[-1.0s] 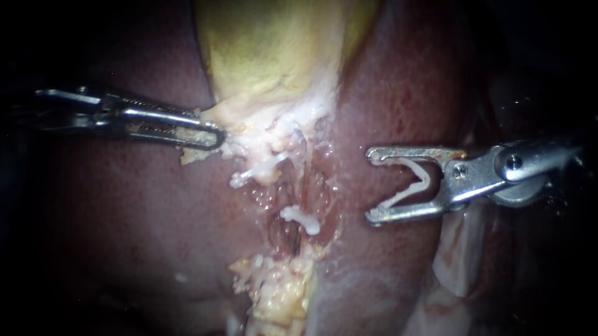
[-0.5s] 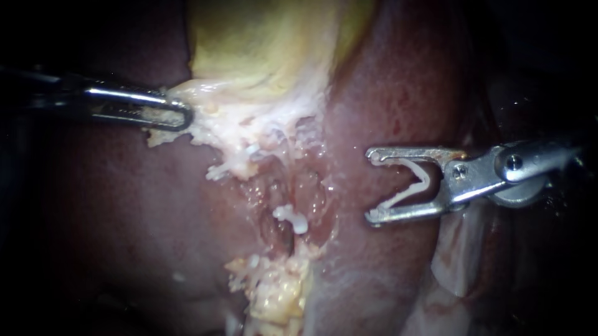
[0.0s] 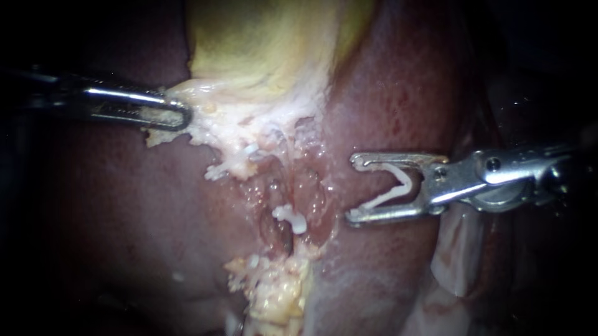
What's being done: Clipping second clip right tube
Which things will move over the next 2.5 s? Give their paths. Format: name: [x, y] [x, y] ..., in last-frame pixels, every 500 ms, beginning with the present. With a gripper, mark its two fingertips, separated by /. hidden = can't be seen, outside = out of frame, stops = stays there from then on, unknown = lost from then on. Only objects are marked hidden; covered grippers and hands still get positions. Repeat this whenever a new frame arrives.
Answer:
white surgical clip: [385, 187] [347, 192] [318, 194] [302, 199] [298, 208] [295, 213]
right gripper: [352, 161]/[348, 218] [319, 171]/[309, 219] [292, 177]/[280, 221] [275, 180]/[267, 222] [271, 189]/[263, 232] [270, 201]/[263, 233]

